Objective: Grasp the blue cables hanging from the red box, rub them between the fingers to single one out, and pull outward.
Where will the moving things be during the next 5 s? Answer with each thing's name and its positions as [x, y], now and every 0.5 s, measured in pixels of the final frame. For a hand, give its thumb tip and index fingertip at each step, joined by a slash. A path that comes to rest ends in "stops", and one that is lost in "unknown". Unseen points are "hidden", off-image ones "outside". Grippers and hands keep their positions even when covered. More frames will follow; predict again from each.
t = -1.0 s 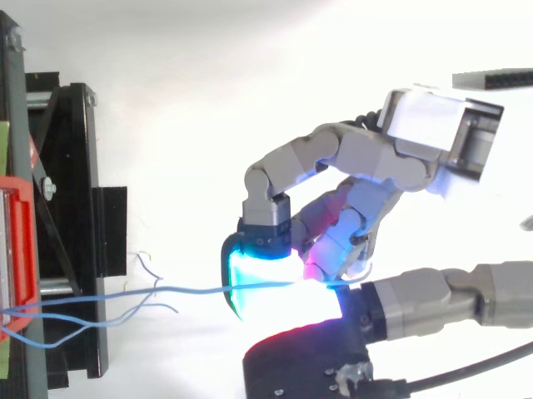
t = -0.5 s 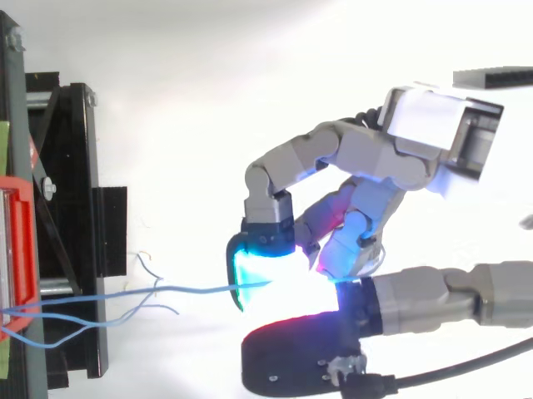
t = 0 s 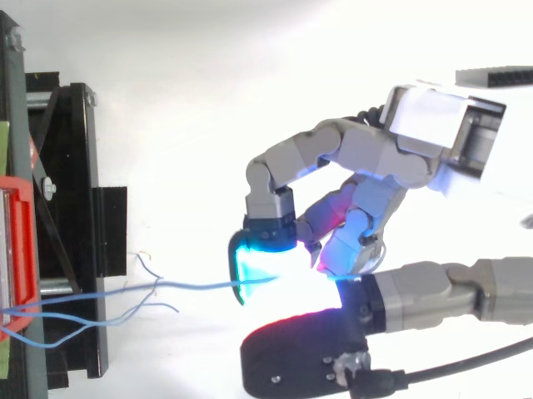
blue cable: [215, 285] [227, 284] [238, 283] [229, 296] [224, 301] [225, 313] [224, 330] [223, 348] [221, 365] [220, 380] [220, 380]
robot hand: [258, 311]/[275, 303] [260, 306]/[276, 300] [262, 301]/[278, 298] [258, 309]/[276, 298] [260, 321]/[276, 299] [267, 337]/[278, 311] [270, 356]/[279, 334] [273, 375]/[280, 358] [275, 392]/[282, 380] [278, 397]/[283, 393] [278, 397]/[283, 392]

